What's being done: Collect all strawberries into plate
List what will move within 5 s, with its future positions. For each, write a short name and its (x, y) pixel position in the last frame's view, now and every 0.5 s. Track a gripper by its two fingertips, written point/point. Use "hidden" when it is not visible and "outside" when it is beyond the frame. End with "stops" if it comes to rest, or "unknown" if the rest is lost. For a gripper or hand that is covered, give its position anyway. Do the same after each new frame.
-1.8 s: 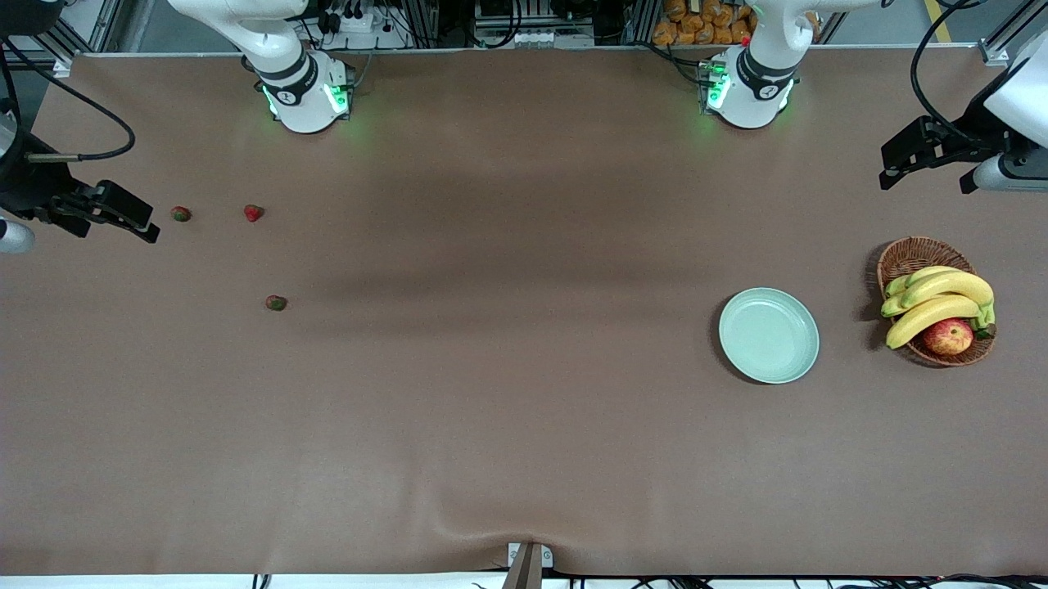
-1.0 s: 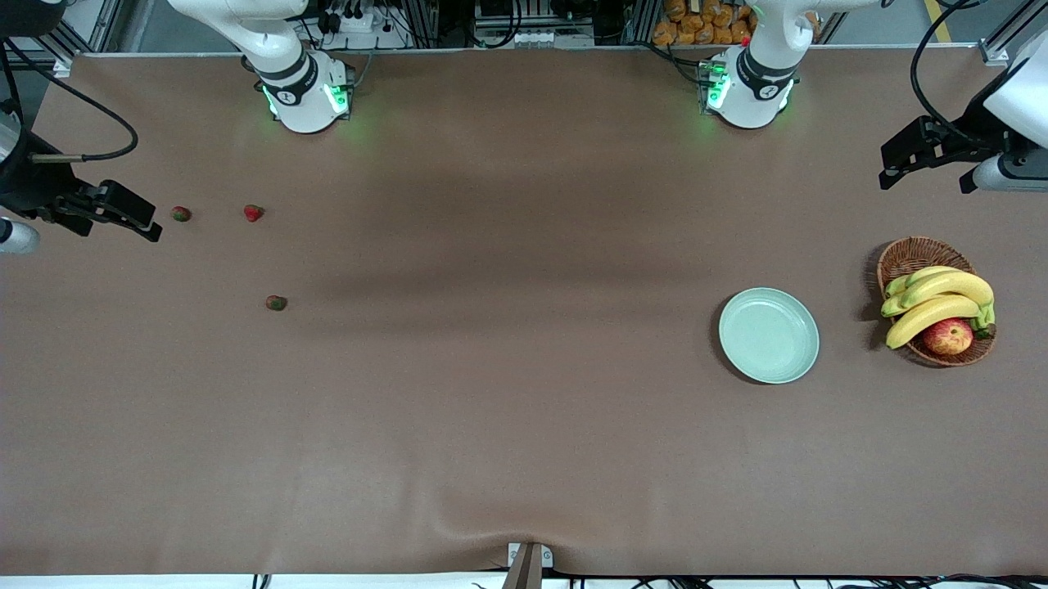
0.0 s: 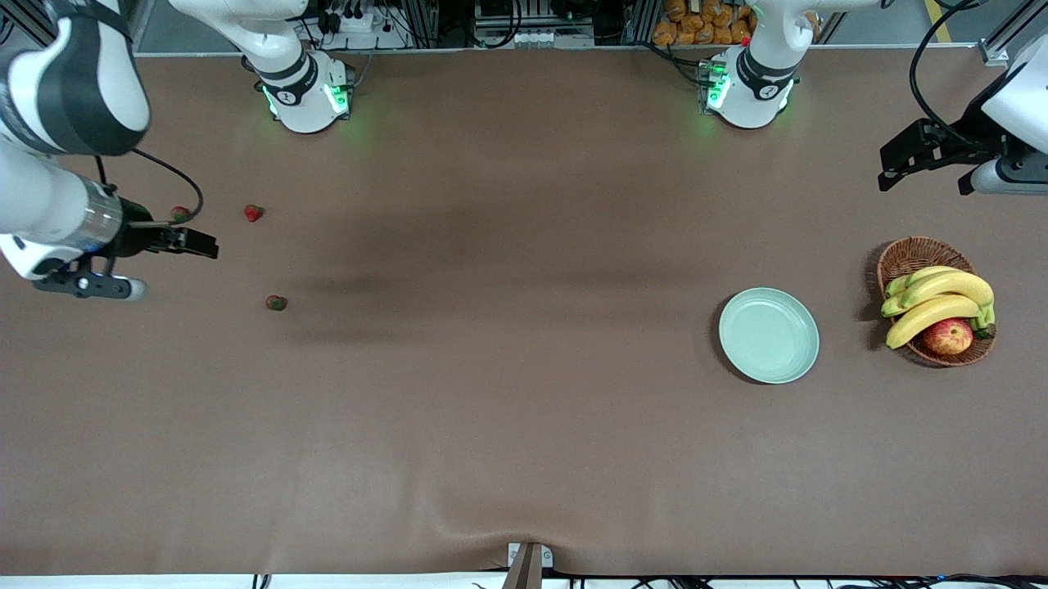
dark red strawberry: (277, 303) (277, 303) (277, 303) (277, 303) (277, 303) (275, 303) (269, 308) (333, 308) (432, 302) (532, 297) (555, 298)
robot's left gripper: (883, 186)/(957, 189) (890, 188)/(964, 189) (889, 188)/(962, 190) (889, 188)/(962, 190) (888, 188)/(962, 190) (887, 190)/(960, 192) (885, 192)/(958, 194) (882, 193)/(954, 195) (854, 211)/(923, 213) (779, 242)/(840, 238) (770, 265)/(826, 253)
robot's right gripper: (163, 249)/(216, 253) (206, 294)/(252, 299) (229, 316)/(271, 319) (249, 305)/(283, 306) (261, 300)/(282, 301) (267, 300)/(281, 300) (264, 301)/(278, 302) (327, 300)/(341, 304) (447, 291)/(460, 299) (544, 291)/(554, 300) (554, 290)/(568, 303)

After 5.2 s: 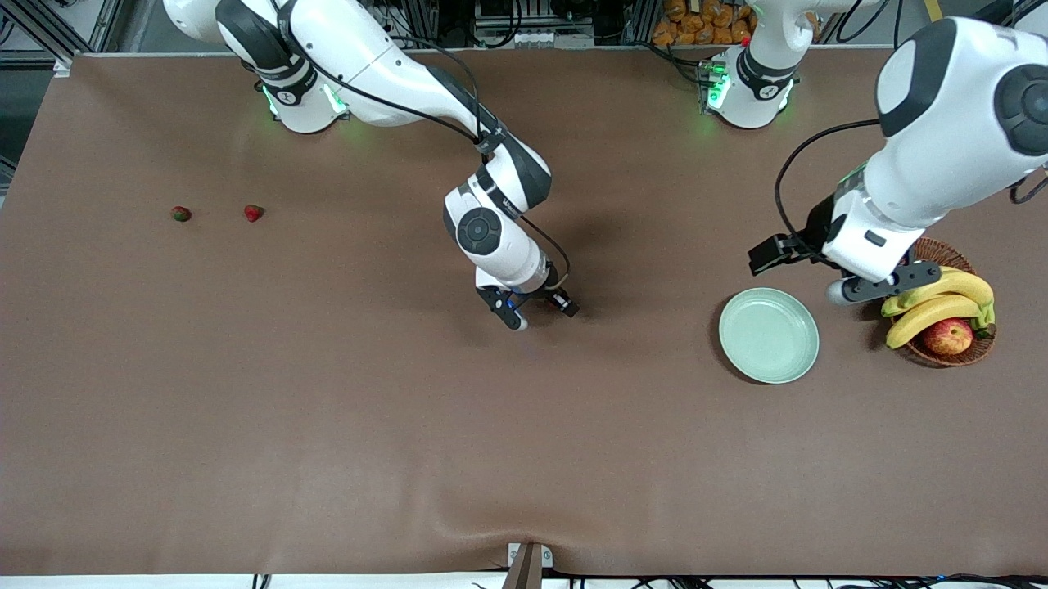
robot's left gripper: (754, 271)/(807, 259) (657, 279)/(708, 275) (576, 275)/(622, 267) (562, 290)/(605, 288) (539, 288)/(581, 290) (530, 291)/(571, 293) (531, 299)/(571, 302) (536, 301)/(567, 303) (544, 303)/(560, 304) (596, 323)/(614, 321) (737, 339)/(753, 331)
robot's right gripper: (551, 287)/(573, 308) (504, 301)/(535, 331) (423, 327)/(462, 349) (334, 363)/(380, 373) (254, 358)/(301, 360) (216, 347)/(263, 346) (174, 318)/(219, 313) (175, 277)/(219, 268) (219, 247)/(259, 239) (209, 234)/(250, 228) (230, 214)/(263, 210)

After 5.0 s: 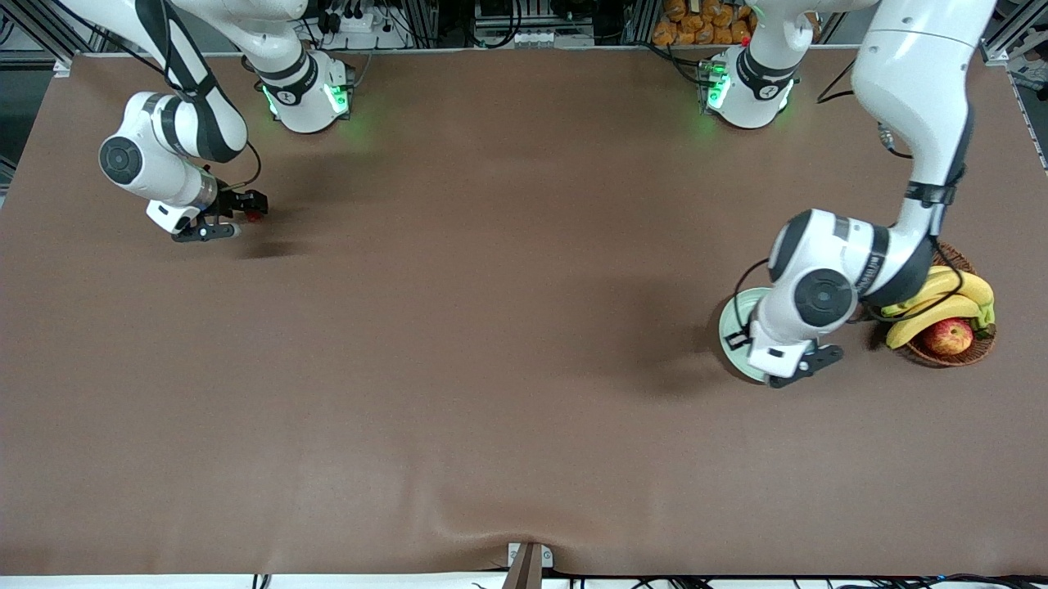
bright red strawberry: (252, 213) (252, 214) (248, 222) (258, 249) (324, 272) (416, 288) (516, 294) (554, 296) (555, 299) (555, 299) hidden
robot's left gripper: (744, 340)/(761, 332) (776, 348)/(791, 339) (765, 357)/(803, 336) (702, 347)/(743, 332) (667, 337)/(709, 323) (668, 338)/(709, 323) (668, 339)/(709, 325) (667, 342)/(708, 326) (655, 341)/(696, 324) (594, 325)/(637, 315) (533, 296)/(576, 301)
robot's right gripper: (231, 213)/(263, 209) (240, 208)/(261, 206) (242, 213)/(255, 212) (252, 246)/(265, 245) (320, 264)/(334, 266) (421, 279)/(434, 285) (534, 283)/(545, 291) (559, 291)/(576, 303) (516, 305)/(547, 331) (414, 337)/(452, 359) (281, 358)/(327, 365)

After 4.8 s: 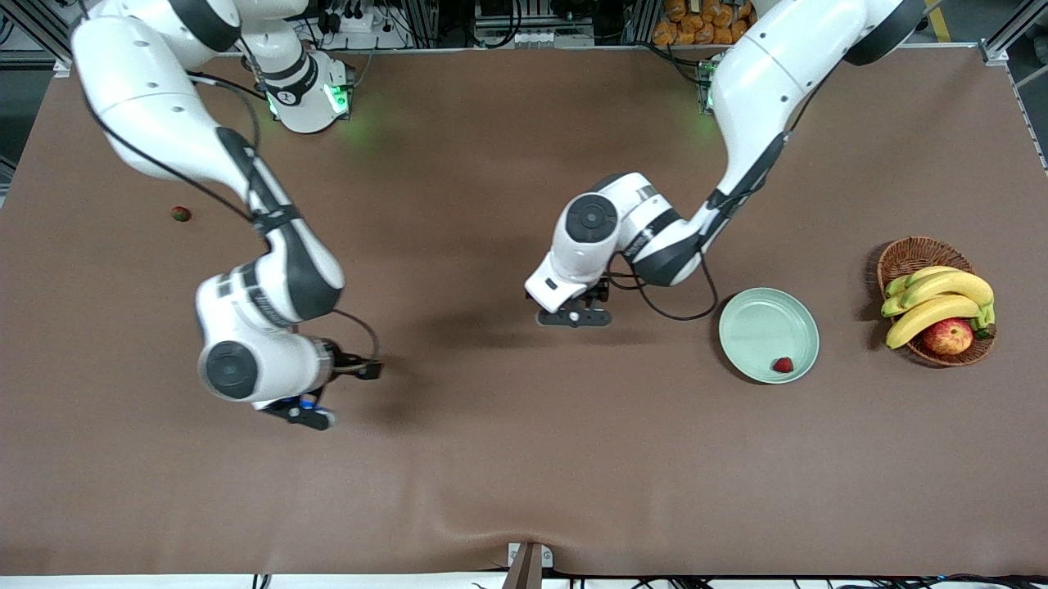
dark strawberry with green top: (180, 214) hidden hidden (180, 214) (180, 214) (180, 214) (180, 214) (176, 221) (166, 237) (195, 266) (248, 301)
robot's left gripper: (541, 302)/(584, 303) (535, 293)/(576, 302) (542, 296)/(572, 302) (551, 299)/(565, 302) (631, 333)/(646, 331) (743, 332)/(758, 326) (758, 326)/(772, 321) (749, 331)/(788, 316) (715, 328)/(757, 315) (679, 325)/(722, 311) (648, 326)/(689, 310)
robot's right gripper: (327, 352)/(370, 365) (221, 349)/(268, 349) (166, 282)/(216, 276) (133, 240)/(178, 230) (138, 214)/(176, 207) (158, 208)/(188, 203) (168, 211)/(194, 207) (177, 212)/(189, 210) (165, 226)/(177, 223) (173, 277)/(186, 273) (247, 304)/(260, 303)

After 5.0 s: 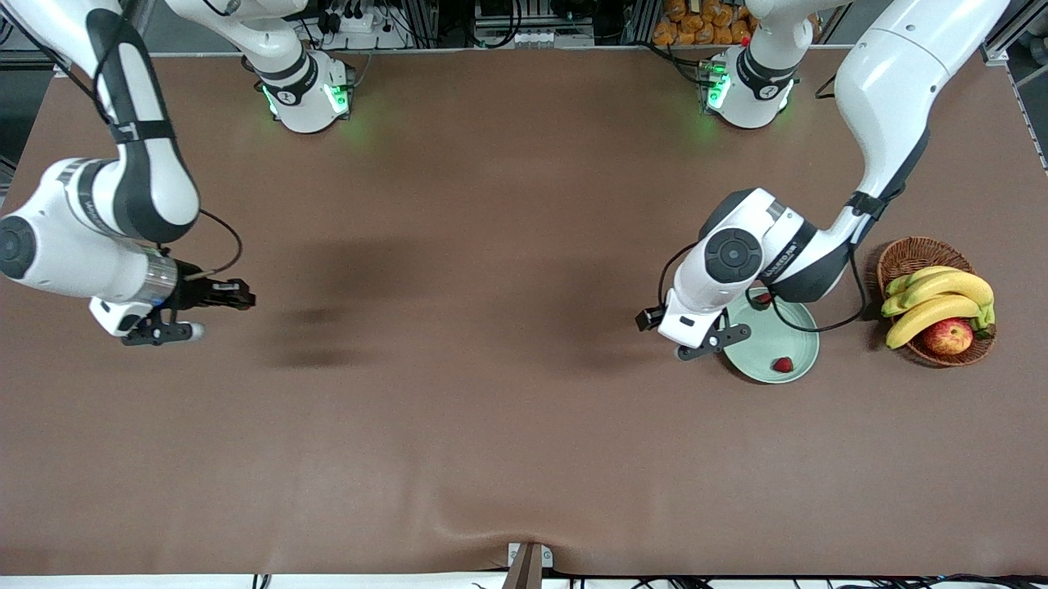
dark strawberry with green top: (241, 301) (365, 309) (474, 317) (544, 317) (573, 308) (575, 308) (575, 308) hidden hidden hidden hidden
robot's left gripper: (650, 326)/(692, 311) (633, 326)/(674, 309) (622, 324)/(663, 307) (622, 326)/(662, 308) (621, 327)/(660, 307) (619, 331)/(655, 308) (577, 320)/(608, 292) (553, 325)/(577, 292) (561, 331)/(583, 297) (562, 326)/(577, 304) (565, 321)/(572, 310)
robot's right gripper: (242, 303)/(255, 302) (359, 306)/(372, 310) (492, 307)/(503, 315) (545, 310)/(554, 319) (564, 296)/(581, 313) (535, 314)/(561, 345) (459, 341)/(491, 371) (383, 356)/(421, 380) (282, 347)/(328, 365) (101, 258)/(165, 262) (117, 252)/(180, 254)

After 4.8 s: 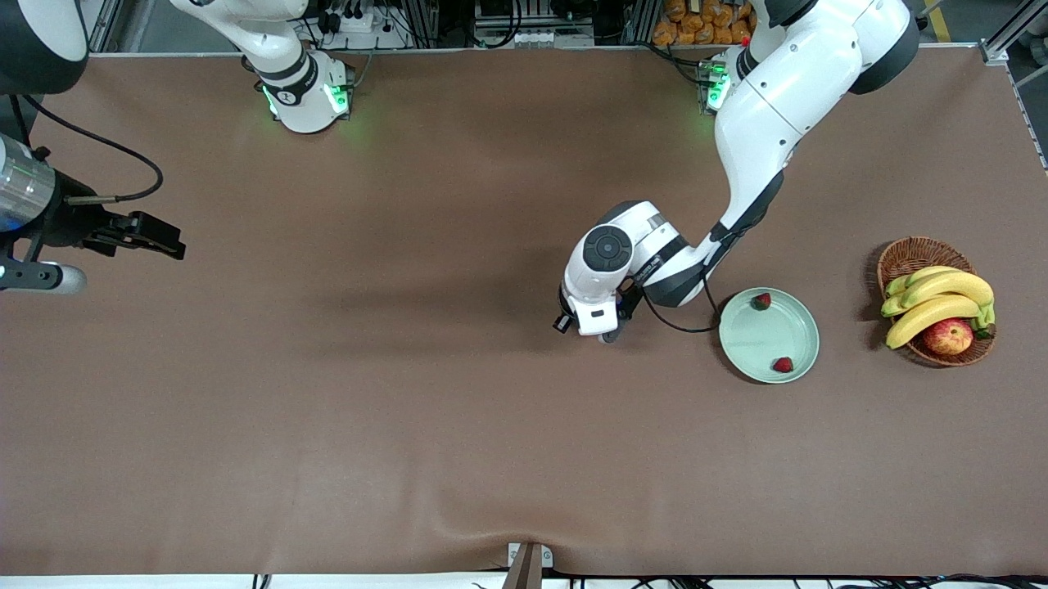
robot's left gripper: (565, 322)/(573, 309) (567, 327)/(574, 315) (631, 350)/(639, 338) (705, 352)/(716, 342) (749, 348)/(762, 341) (743, 343)/(771, 332) (765, 330)/(815, 319) (805, 291)/(861, 285) (846, 237)/(912, 235) (895, 191)/(966, 192) (900, 175)/(972, 179)
robot's right gripper: (118, 250)/(181, 253) (86, 248)/(149, 250) (74, 238)/(140, 238) stops

